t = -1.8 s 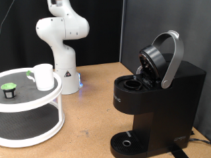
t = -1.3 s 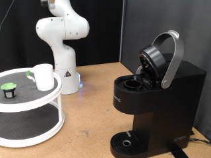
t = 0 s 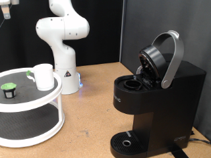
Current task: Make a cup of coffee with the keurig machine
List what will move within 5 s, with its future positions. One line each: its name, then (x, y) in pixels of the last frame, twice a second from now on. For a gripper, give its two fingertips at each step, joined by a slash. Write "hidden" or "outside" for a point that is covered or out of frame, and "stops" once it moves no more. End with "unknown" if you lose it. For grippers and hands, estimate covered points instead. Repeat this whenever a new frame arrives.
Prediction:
white robot gripper: (7, 18)/(0, 17) (13, 21)/(0, 21) (20, 24)/(1, 25) (22, 34)/(0, 34) (22, 48)/(0, 46) (22, 61)/(0, 58) (19, 70)/(0, 67) (17, 74)/(0, 71) (18, 79)/(0, 76) (21, 85)/(0, 82) (22, 88)/(0, 85)

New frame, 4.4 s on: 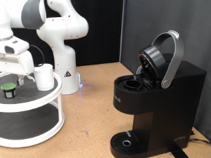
black coffee pod with green top: (9, 90) (9, 90) (9, 90) (9, 89) (7, 79) (8, 72) (13, 68) (20, 63) (30, 63) (40, 61) (51, 53)
white robot gripper: (20, 85)/(0, 81) (22, 87)/(0, 84) (22, 88)/(1, 85) (19, 87)/(3, 85) (16, 76)/(1, 74) (17, 68)/(3, 68) (21, 64)/(9, 64) (26, 59)/(16, 59) (34, 58)/(26, 58) (42, 55)/(35, 55) (51, 48)/(46, 48)

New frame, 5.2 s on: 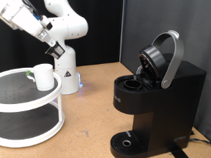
black coffee pod with green top: (56, 50) (67, 47) (75, 47) (84, 42) (91, 41) (101, 39) (112, 42) (115, 40) (117, 50) (123, 64) (127, 74)
white robot gripper: (54, 45)/(50, 45) (66, 43)/(62, 42) (75, 43)/(70, 42) (86, 39)/(80, 38) (94, 37)/(87, 36) (105, 35)/(98, 34) (116, 37)/(109, 36) (119, 35)/(112, 34) (122, 46)/(115, 45) (129, 63)/(122, 60) (134, 74)/(126, 70)

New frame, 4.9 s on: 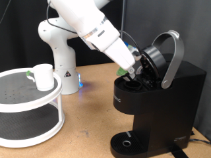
black coffee pod with green top: (126, 73) (129, 79) (131, 81) (131, 81) (132, 82) (132, 85) stops
white robot gripper: (133, 72)/(126, 69) (136, 80)/(129, 75) (138, 84)/(130, 78) (138, 85)/(131, 78) (141, 85)/(132, 77) (146, 84)/(132, 75) (145, 79)/(131, 71) (136, 74)/(123, 66) (130, 61)/(118, 56) (124, 40)/(112, 36) (123, 26)/(111, 25)

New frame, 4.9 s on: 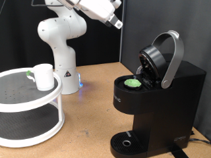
white robot gripper: (121, 27)/(109, 25) (133, 24)/(120, 23) (144, 22)/(130, 20) (152, 19)/(137, 18) (160, 13)/(144, 13) (175, 7)/(156, 8) (190, 4)/(170, 5) (197, 10)/(178, 9) (191, 22)/(181, 21) (182, 31)/(177, 30) (177, 31)/(173, 31)

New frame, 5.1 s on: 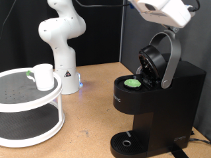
black Keurig lid with silver handle: (160, 59) (153, 61) (146, 67) (147, 68) (158, 61) (161, 60) stops
white robot gripper: (176, 31)/(173, 31) (161, 32)/(158, 32) (140, 43)/(137, 42) (123, 55)/(121, 54) (114, 63)/(111, 62) (122, 43)/(119, 42) (143, 26)/(140, 26) (167, 15)/(163, 16) (187, 17)/(183, 17) (198, 29)/(194, 29) (190, 33)/(186, 33)

